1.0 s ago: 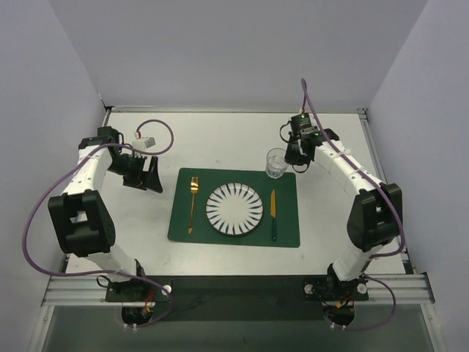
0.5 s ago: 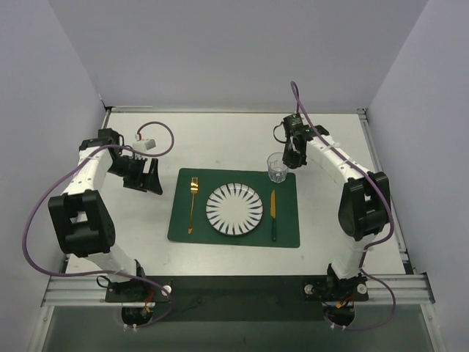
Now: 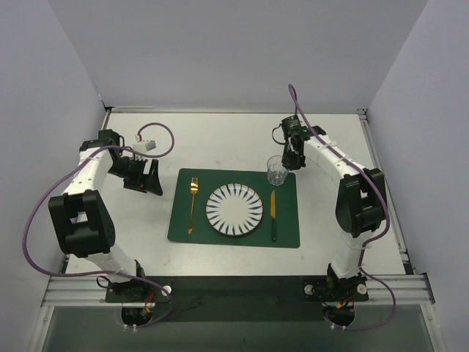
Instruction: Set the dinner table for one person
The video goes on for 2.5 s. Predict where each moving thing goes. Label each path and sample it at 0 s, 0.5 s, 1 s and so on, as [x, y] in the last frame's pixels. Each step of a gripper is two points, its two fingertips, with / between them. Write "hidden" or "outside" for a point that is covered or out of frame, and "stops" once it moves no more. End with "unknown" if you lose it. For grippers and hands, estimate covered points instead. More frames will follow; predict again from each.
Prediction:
robot's left gripper: [147, 191]/[163, 194] [147, 191]/[163, 194] [147, 191]/[163, 193] [147, 191]/[163, 193] [150, 191]/[166, 193] [159, 196]/[175, 199]
robot's right gripper: [288, 168]/[289, 169] [287, 170]/[288, 170] [288, 173]/[288, 173] [282, 173]/[294, 176] [309, 166]/[331, 175] [331, 192]/[353, 209]

